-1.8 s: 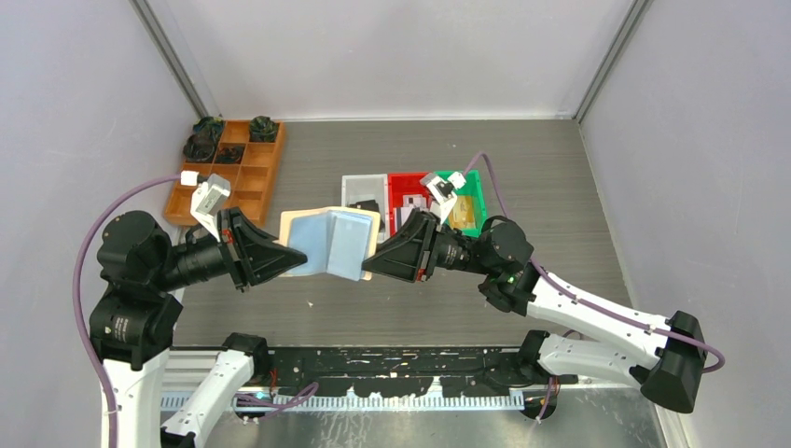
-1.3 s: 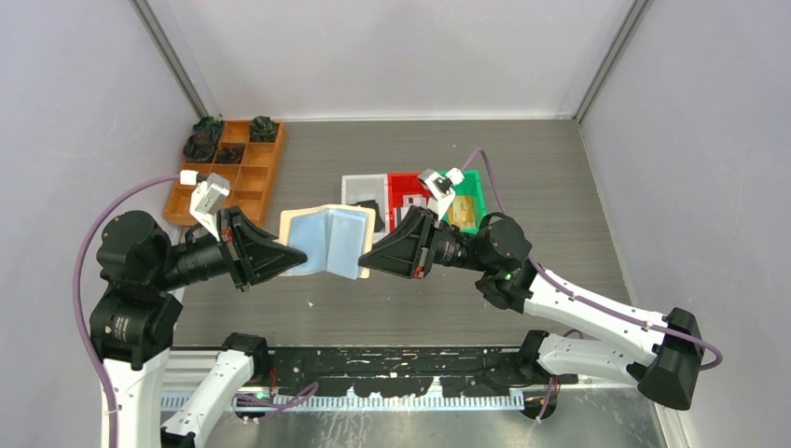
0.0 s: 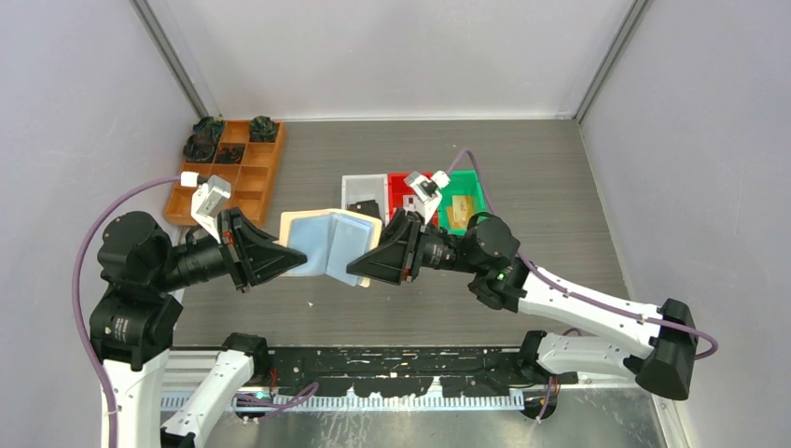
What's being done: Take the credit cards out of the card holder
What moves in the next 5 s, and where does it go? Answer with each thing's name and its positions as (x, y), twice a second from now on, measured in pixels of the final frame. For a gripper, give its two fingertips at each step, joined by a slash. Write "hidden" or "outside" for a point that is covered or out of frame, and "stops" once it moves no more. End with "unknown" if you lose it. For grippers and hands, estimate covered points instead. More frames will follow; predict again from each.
beige card holder with blue sleeves: (330, 245) (314, 239) (314, 240) (317, 241) (330, 243) (339, 253) (343, 269) (335, 277) (329, 275) (326, 275) (325, 266)
robot's left gripper: (306, 251)/(307, 253) (305, 250)/(306, 252) (306, 251)/(307, 253) (306, 252)/(307, 254) (303, 245)/(307, 253) (300, 236)/(309, 256) (305, 247)/(311, 268) (314, 265)/(318, 277) (317, 268)/(318, 269) stops
robot's right gripper: (346, 266)/(345, 259) (359, 268)/(358, 261) (365, 264)/(371, 246) (344, 244)/(343, 236) (359, 244)/(358, 243) (356, 259)/(358, 256) (357, 266)/(358, 262) (346, 271)/(347, 267) (335, 281)/(339, 269) (343, 273)/(345, 266) (342, 257)/(347, 249)

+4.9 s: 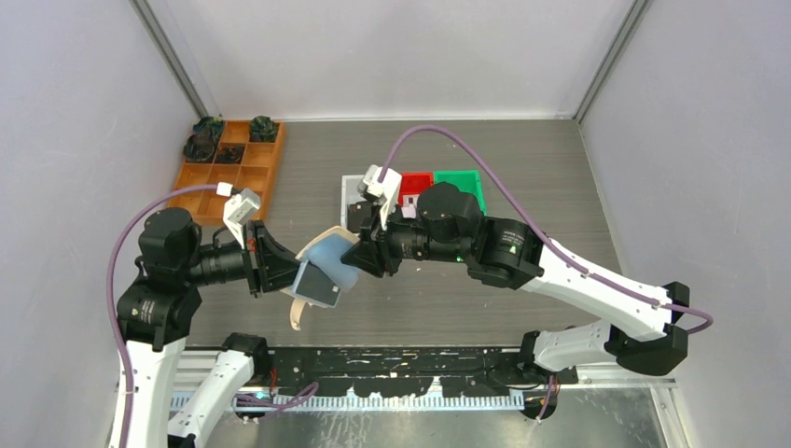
beige card holder with blue sleeves: (325, 266) (326, 266) (340, 261) (342, 258) (338, 255) (335, 262) (333, 267) (328, 270) (326, 269) (312, 276) (315, 280)
black credit card: (318, 285) (308, 287) (321, 279) (321, 272) (311, 261) (307, 270) (307, 276) (304, 283) (302, 279) (286, 276) (289, 278)
robot's left gripper: (316, 268)/(317, 269) (314, 262)/(318, 275) (304, 260)/(308, 278) (309, 279)/(310, 297) (310, 257)/(313, 269) (305, 254)/(311, 274) (301, 245)/(310, 269) (306, 260)/(309, 280) (308, 268)/(308, 271) (283, 274)/(284, 276) (288, 274)/(289, 277)
robot's right gripper: (342, 257)/(347, 249) (346, 260)/(346, 259) (367, 258)/(368, 256) (366, 257)/(366, 256) (361, 260)/(361, 259) (358, 266)/(358, 265) (356, 271)/(357, 270) (354, 274)/(354, 273) (346, 279)/(354, 248) (329, 230)/(352, 201) (303, 278)/(314, 246)

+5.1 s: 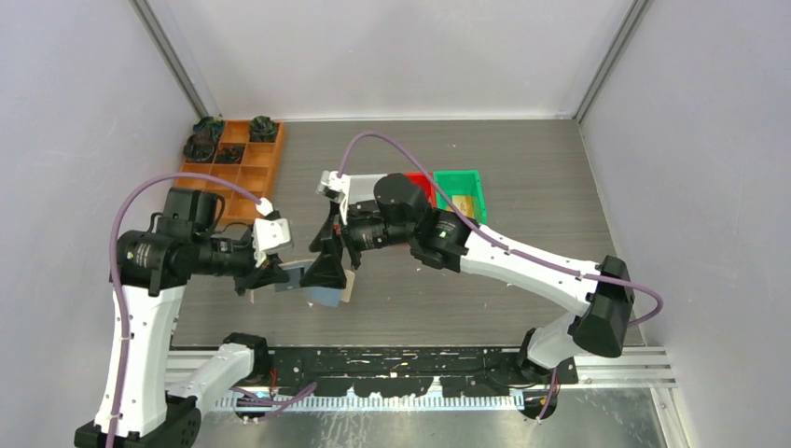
beige card holder with blue sleeves: (315, 281) (318, 287) (325, 288) (324, 265) (326, 264) (324, 240) (324, 233) (328, 225) (326, 220) (320, 216) (314, 224)
black credit card: (289, 278) (291, 286) (305, 281) (309, 256) (312, 256) (305, 240) (305, 233) (307, 225) (305, 220) stops
robot's left gripper: (289, 274)/(290, 277) (294, 277)/(294, 280) (300, 280)/(304, 298) (309, 270)/(310, 280) (309, 266)/(309, 268) (301, 247)/(303, 248) (302, 243)/(303, 244) (308, 235)/(309, 236) (307, 230)/(308, 231) (306, 222)/(307, 224) (310, 227)/(312, 229)
robot's right gripper: (301, 281)/(310, 249) (299, 278)/(299, 276) (317, 272)/(317, 271) (322, 252)/(322, 250) (325, 252)/(325, 251) (366, 206)/(377, 182) (315, 243)/(322, 235) (323, 246)/(325, 241) (316, 240)/(317, 237) (308, 232)/(308, 231) (309, 238)/(309, 238)

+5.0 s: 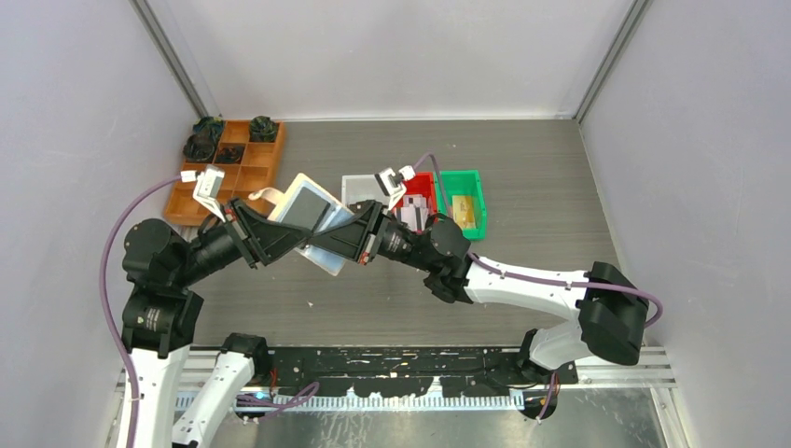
beige card holder with blue sleeves: (314, 224) (318, 230) (316, 238) (318, 245) (319, 256) (319, 259) (320, 263) (326, 272) (326, 259) (311, 229) (310, 228)
black credit card: (304, 215) (313, 218) (310, 226) (311, 235) (311, 245) (311, 249) (312, 253) (317, 265) (315, 254) (305, 224) (305, 222)
robot's left gripper: (309, 227)/(311, 228) (314, 230)/(314, 231) (309, 238)/(310, 239) (311, 248)/(312, 249) (310, 260)/(310, 262) (310, 261)/(310, 263) (310, 264)/(310, 266) (307, 258)/(307, 264) (306, 251)/(306, 253) (295, 218)/(297, 219) (295, 218)/(296, 218)
robot's right gripper: (309, 238)/(308, 238) (316, 238)/(315, 238) (365, 219)/(368, 201) (318, 238)/(325, 214) (321, 233)/(333, 210) (320, 256)/(321, 230) (316, 246)/(316, 245) (318, 256)/(317, 254) (317, 247)/(318, 231) (336, 215)/(340, 209) (315, 233)/(319, 232)

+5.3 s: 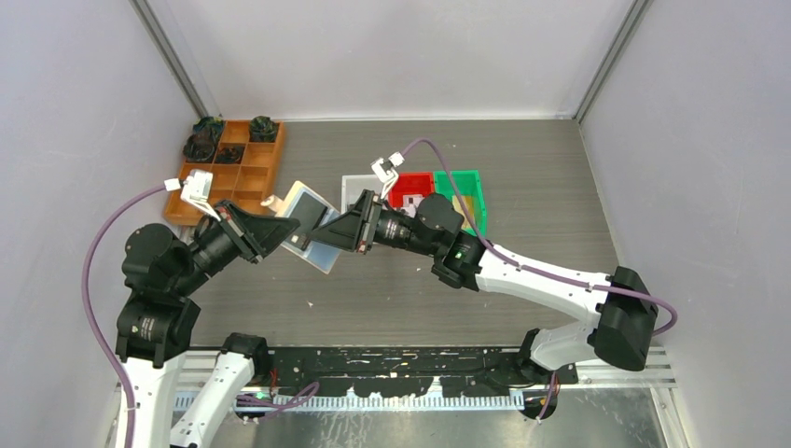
robot's right gripper: (310, 234)/(313, 233) (304, 228)/(306, 228) (305, 226)/(305, 226) (310, 231)/(310, 232) (319, 233)/(319, 233) (327, 238)/(327, 238) (330, 239)/(330, 239) (320, 234)/(320, 234) (320, 233)/(319, 233) (319, 230)/(319, 230) (329, 240)/(329, 240)

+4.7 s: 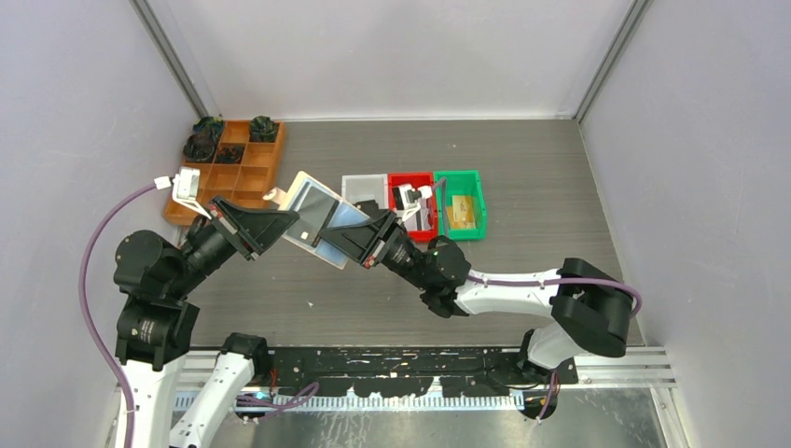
beige card holder with blue sleeves: (321, 219) (323, 222) (308, 204) (307, 214) (324, 241) (333, 253) (334, 257) (337, 270) (333, 274) (316, 284) (310, 261)
black credit card: (314, 215) (319, 222) (344, 226) (393, 185) (371, 202) (360, 209) (364, 216) stops
robot's left gripper: (294, 209)/(295, 209) (297, 209)/(297, 210) (286, 196)/(287, 196) (287, 205)/(288, 206) (309, 232)/(309, 233) (312, 240)/(312, 241) (315, 245)/(315, 246) (323, 256)/(323, 257) (330, 259)/(331, 260) (313, 259)/(313, 260) (302, 256)/(304, 262)
robot's right gripper: (319, 232)/(319, 232) (321, 238)/(321, 238) (353, 239)/(353, 239) (397, 198)/(397, 198) (371, 210)/(371, 210) (358, 212)/(361, 212) (355, 197)/(376, 198) (370, 201)/(388, 201) (378, 206)/(397, 208) (393, 204)/(415, 209) (403, 204)/(426, 210)

